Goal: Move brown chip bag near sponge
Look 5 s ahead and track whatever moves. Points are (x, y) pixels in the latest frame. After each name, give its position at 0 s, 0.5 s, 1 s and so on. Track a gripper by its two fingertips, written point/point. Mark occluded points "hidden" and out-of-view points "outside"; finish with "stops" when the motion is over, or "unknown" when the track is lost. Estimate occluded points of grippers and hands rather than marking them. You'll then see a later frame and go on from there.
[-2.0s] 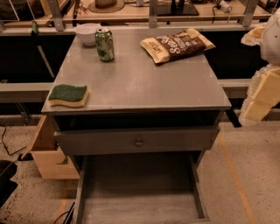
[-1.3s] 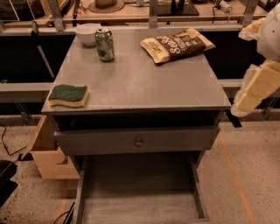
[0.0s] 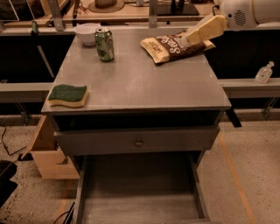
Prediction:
brown chip bag: (177, 45) (177, 45) (177, 45) (177, 45) (177, 45) (177, 46) (177, 46) (175, 44) (173, 42) stops
robot gripper: (182, 44)/(186, 36) (173, 42)/(178, 35) (171, 41)/(175, 35) (170, 41)/(175, 35) (170, 42)/(175, 35) (166, 45)/(171, 38) (163, 48)/(168, 40) (163, 47)/(168, 40) stops

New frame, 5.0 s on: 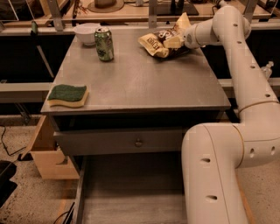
brown chip bag: (172, 40) (172, 40) (172, 40) (172, 40) (172, 40) (172, 40) (172, 40) (181, 28) (187, 17) (194, 12) (202, 9)
robot gripper: (164, 45)/(168, 39) (164, 45)/(168, 39) (164, 45)/(168, 39) (164, 45)/(169, 39) (164, 44)/(169, 39) (164, 44)/(169, 39) (164, 44)/(169, 39) (176, 28)/(180, 23) (183, 13)/(187, 9) (190, 7)/(193, 3) (197, 3)/(200, 0)

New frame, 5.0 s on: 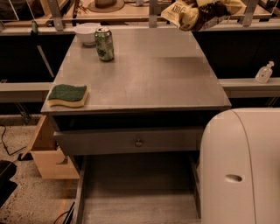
brown chip bag: (202, 9) (204, 8) (203, 9) (198, 10) (191, 4) (174, 31) (158, 65) (148, 70) (135, 66) (125, 66) (122, 69)
robot gripper: (197, 3)/(200, 0) (199, 2)/(202, 0) (198, 2)/(201, 0) (193, 3)/(196, 0) (188, 0)/(191, 0) (171, 21)/(174, 17) (157, 58)/(160, 53) (147, 64)/(150, 59) (136, 61)/(138, 56) (127, 61)/(130, 55) (124, 63)/(126, 57)

